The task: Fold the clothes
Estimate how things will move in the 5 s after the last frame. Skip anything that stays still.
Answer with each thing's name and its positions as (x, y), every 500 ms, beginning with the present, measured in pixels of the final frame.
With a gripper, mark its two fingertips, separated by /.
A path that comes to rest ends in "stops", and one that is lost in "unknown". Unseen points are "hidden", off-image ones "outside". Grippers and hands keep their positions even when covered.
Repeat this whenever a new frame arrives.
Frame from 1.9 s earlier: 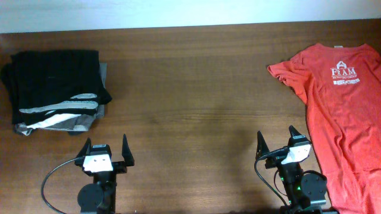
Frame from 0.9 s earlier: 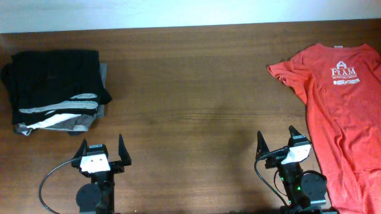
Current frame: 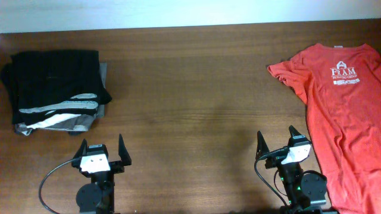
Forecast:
red T-shirt with white logo: (346, 118) (346, 118) (346, 118) (346, 118) (346, 118) (346, 118) (346, 118) (332, 116) (297, 118) (261, 120) (261, 120)
robot's right gripper: (260, 132)/(290, 127) (260, 132)/(290, 127) (264, 131)/(292, 127) (283, 85)/(318, 90) (278, 57)/(304, 60) (285, 66)/(288, 66) (278, 76)/(280, 76) (234, 83)/(235, 83) (158, 128)/(160, 127) (152, 128)/(154, 127) (209, 83)/(213, 83)

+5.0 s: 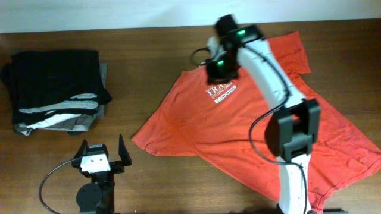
robot's left gripper: (86, 141)/(118, 136) (85, 141)/(118, 136) (86, 141)/(118, 136) (105, 131)/(137, 137) (123, 113)/(152, 124) (160, 107)/(182, 114) (169, 109)/(190, 119) (167, 99)/(190, 111) (181, 82)/(182, 82) (198, 66)/(198, 66) (209, 64)/(209, 64)
robot's right gripper: (209, 83)/(213, 83) (285, 87)/(289, 89) (342, 114)/(342, 114) (351, 129)/(351, 129) (350, 129)/(350, 129) (343, 137)/(343, 137) (348, 130)/(348, 130) (353, 105)/(354, 107) (359, 65)/(377, 81) (359, 62)/outside (359, 62)/outside

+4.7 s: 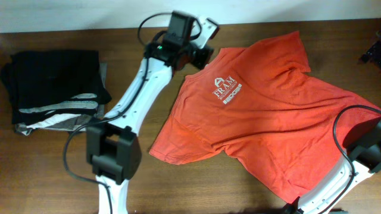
red T-shirt with white logo: (266, 116) (266, 116) (263, 115) (249, 111) (230, 107) (230, 107) (230, 107) (230, 107) (230, 106) (226, 105) (224, 104)
robot's left gripper: (211, 48)/(211, 48) (206, 72)/(206, 72) (200, 73)/(200, 73) (170, 71)/(170, 71) (143, 74)/(143, 74) (148, 55)/(148, 55) (167, 30)/(167, 30) (176, 47)/(176, 47) (168, 53)/(168, 53) (147, 63)/(147, 63) (141, 66)/(141, 66)

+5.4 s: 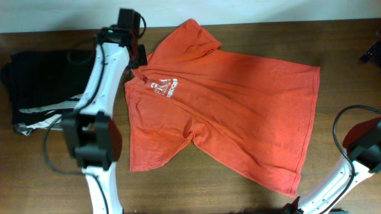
robot's left gripper: (132, 62)/(132, 62) (141, 76)/(141, 76) (145, 125)/(145, 125) (139, 155)/(139, 155) (140, 165)/(140, 165) (120, 166)/(120, 166) (109, 168)/(110, 167) (109, 148)/(114, 145) (130, 138)/(137, 136) (129, 136)/(139, 134) (128, 134)/(140, 132)
robot's right gripper: (359, 62)/outside (359, 62)/outside (359, 62)/outside (359, 62)/outside (359, 62)/outside (359, 62)/outside (359, 62)/outside (359, 62)/outside (359, 62)/outside (350, 72)/(369, 90) (331, 104)/(354, 125)

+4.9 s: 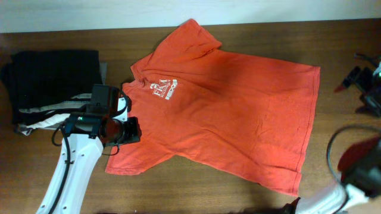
robot's right gripper: (334, 93)/(355, 113) (301, 147)/(319, 165) (288, 166)/(301, 185) (294, 170)/(303, 184) (314, 154)/(319, 160) (304, 141)/(304, 141) (305, 128)/(305, 128) (317, 117)/(319, 118) (306, 133)/(328, 153) (302, 163)/(318, 183) (299, 168)/(311, 184)

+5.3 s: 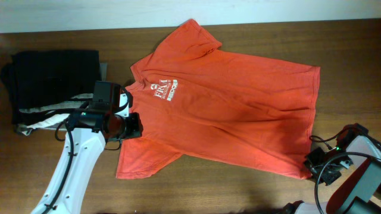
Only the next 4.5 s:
robot's left gripper: (129, 130)/(141, 128) (132, 146)/(144, 143) (136, 174)/(147, 168) (139, 178)/(148, 170) (130, 177)/(142, 166) (117, 173)/(131, 165) (115, 169)/(129, 162) (117, 171)/(126, 167) (123, 167)/(124, 167) (120, 167)/(120, 167)

